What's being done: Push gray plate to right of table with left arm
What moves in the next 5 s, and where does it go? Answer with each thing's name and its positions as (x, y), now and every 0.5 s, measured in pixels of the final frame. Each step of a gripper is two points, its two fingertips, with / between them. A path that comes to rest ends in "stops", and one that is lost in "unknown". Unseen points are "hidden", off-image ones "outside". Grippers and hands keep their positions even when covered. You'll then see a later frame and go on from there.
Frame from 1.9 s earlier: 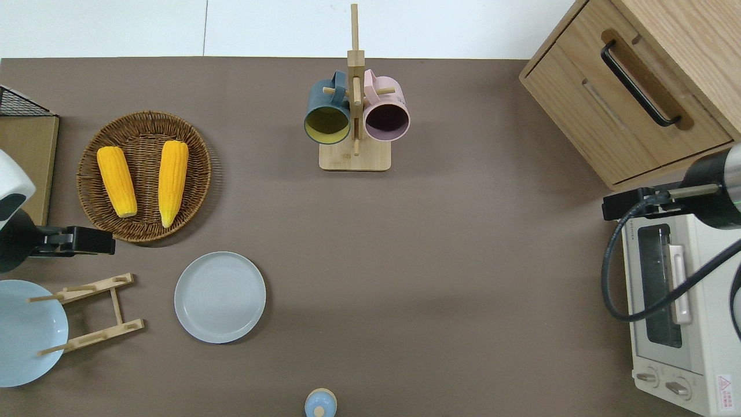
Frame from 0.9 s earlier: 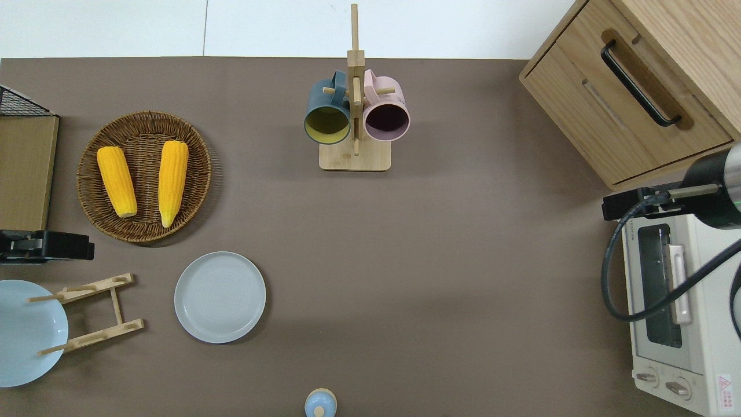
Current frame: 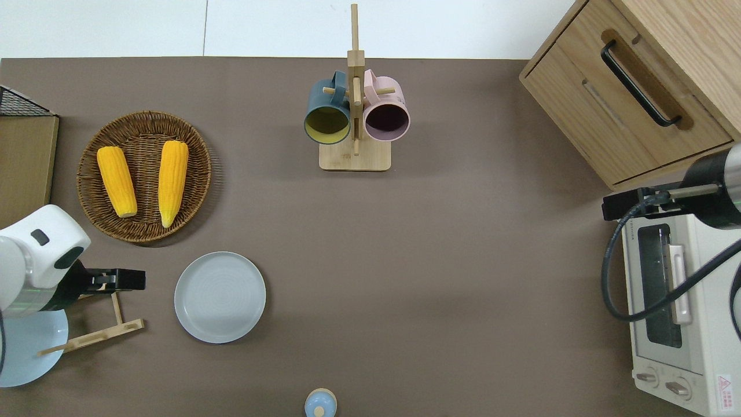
gray plate: (220, 297) (220, 297) (220, 297) (220, 297) (219, 297) (218, 299) (228, 299) (261, 301) (276, 301) (315, 300) (344, 300)
left gripper: (145, 281)/(145, 278) (178, 297)/(177, 293) (190, 310)/(189, 308) (190, 308)/(189, 306) (188, 306)/(187, 303) (188, 304)/(187, 302) (199, 303)/(197, 300) (234, 304)/(232, 302) (250, 306)/(249, 303) (293, 308)/(292, 305) (324, 309)/(322, 306)

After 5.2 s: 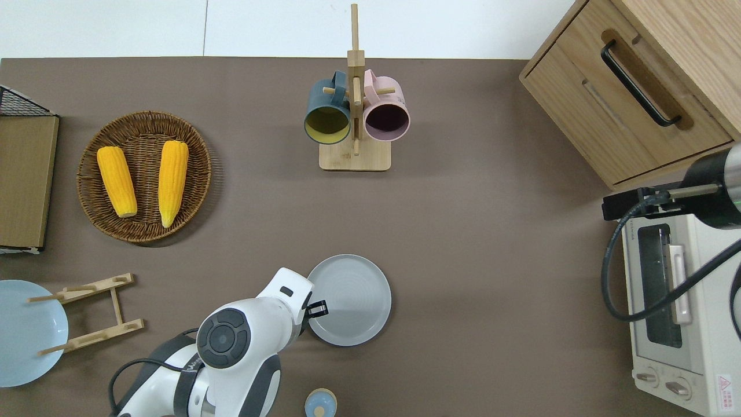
gray plate: (347, 300) (380, 299) (415, 297) (420, 295) stops
left gripper: (326, 309)/(325, 306) (363, 309)/(360, 306) (401, 308)/(398, 305) (408, 307)/(405, 303) (411, 306)/(408, 302) (413, 306)/(410, 302) (414, 304)/(411, 300) (415, 296)/(413, 292) (402, 288)/(400, 284) (356, 272)/(353, 267) (292, 258)/(290, 252)

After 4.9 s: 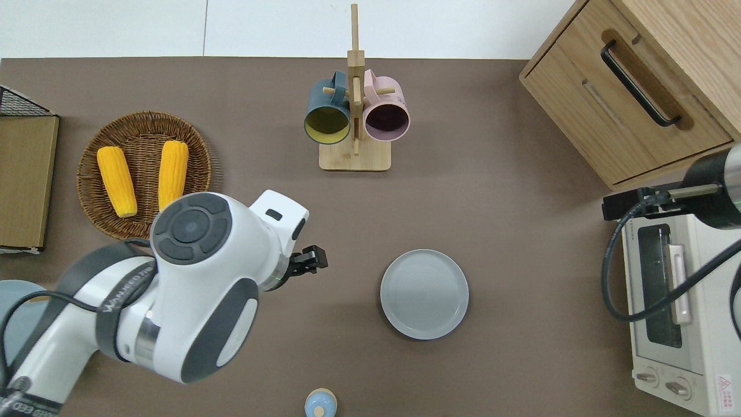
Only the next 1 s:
left gripper: (325, 261)/(323, 255) (201, 250)/(200, 244) (135, 243)/(135, 238)

